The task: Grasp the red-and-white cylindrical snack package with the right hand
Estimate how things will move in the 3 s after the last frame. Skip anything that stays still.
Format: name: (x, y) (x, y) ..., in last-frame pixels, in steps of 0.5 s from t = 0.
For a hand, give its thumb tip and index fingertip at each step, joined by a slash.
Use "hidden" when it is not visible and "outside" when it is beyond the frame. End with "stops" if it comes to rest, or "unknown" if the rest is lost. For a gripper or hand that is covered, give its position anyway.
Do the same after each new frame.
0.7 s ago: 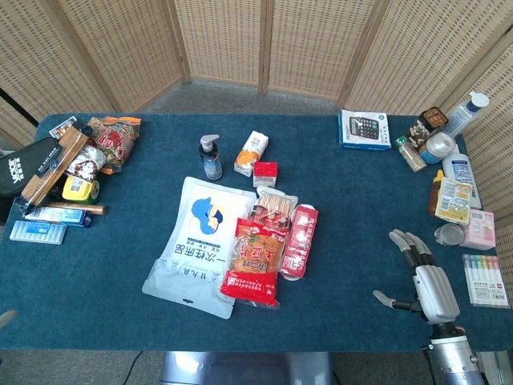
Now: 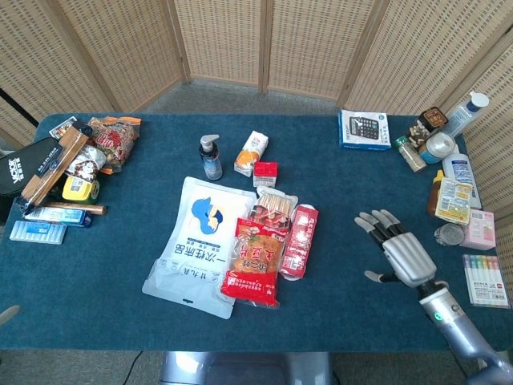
red-and-white cylindrical snack package: (299, 242) (299, 242) (299, 242) (299, 242) (307, 247) (319, 240) (313, 223)
red potato snack bag: (254, 262) (254, 262) (254, 262) (255, 265) (261, 282) stops
left robot hand: (18, 307)/(0, 249) (22, 299)/(0, 240) (27, 293)/(0, 233) (26, 291)/(0, 230) (28, 293)/(0, 230) (31, 294)/(6, 230) (33, 295)/(7, 232)
right robot hand: (366, 273)/(356, 220) (341, 257)/(312, 217) (321, 256)/(282, 226) (316, 255)/(275, 229) (317, 264)/(289, 242) (326, 257)/(302, 234) (321, 245)/(294, 224)

